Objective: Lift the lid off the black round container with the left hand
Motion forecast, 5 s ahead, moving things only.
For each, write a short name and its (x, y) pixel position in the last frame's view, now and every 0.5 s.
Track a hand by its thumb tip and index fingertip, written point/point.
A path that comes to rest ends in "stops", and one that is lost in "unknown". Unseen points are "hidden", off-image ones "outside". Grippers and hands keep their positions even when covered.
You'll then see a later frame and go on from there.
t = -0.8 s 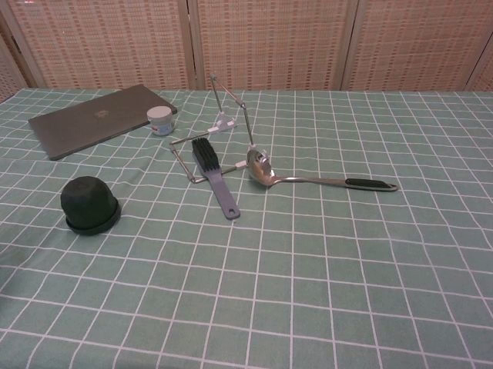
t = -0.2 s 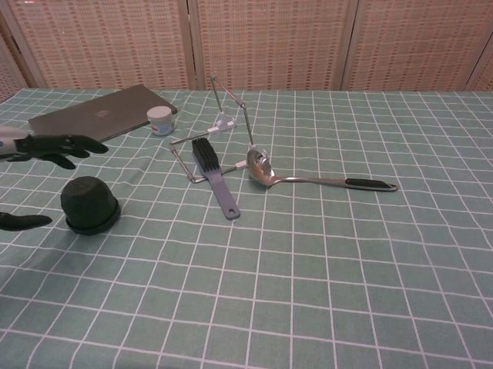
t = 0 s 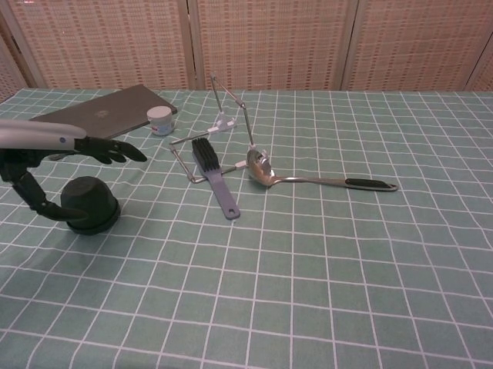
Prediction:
black dome-shaped lid: (89, 202) (89, 202) (89, 202) (80, 206) (72, 208) (69, 200) (88, 151) (93, 89) (83, 121) (73, 185) (61, 194)
black round container base: (93, 216) (93, 216) (93, 216) (83, 219) (74, 221) (73, 214) (102, 160) (120, 91) (105, 127) (84, 199) (65, 208)
five-fingered robot hand: (86, 214)/(146, 159) (79, 218)/(158, 175) (68, 227)/(141, 193) (64, 228)/(120, 204) (60, 228)/(103, 212) (57, 220)/(101, 203) (88, 157)/(121, 143) (108, 72)/(127, 73) (84, 110)/(118, 111) (61, 196)/(109, 183) (50, 212)/(93, 199)

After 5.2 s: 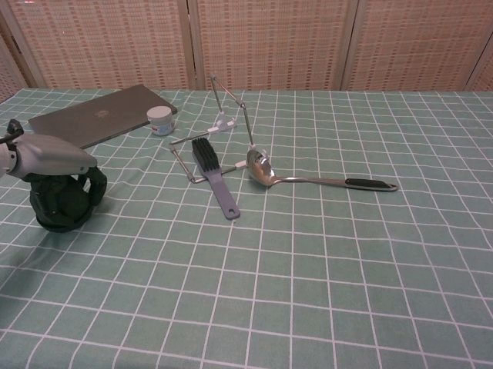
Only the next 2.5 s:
black dome-shaped lid: (62, 201) (66, 199) (66, 199) (67, 197) (67, 177) (17, 181)
black round container base: (65, 214) (70, 211) (70, 211) (72, 211) (78, 207) (78, 207)
five-fingered robot hand: (52, 218)/(94, 204) (53, 218)/(121, 180) (49, 210)/(117, 170) (49, 213)/(92, 191) (47, 191)/(92, 168) (0, 194)/(44, 171)

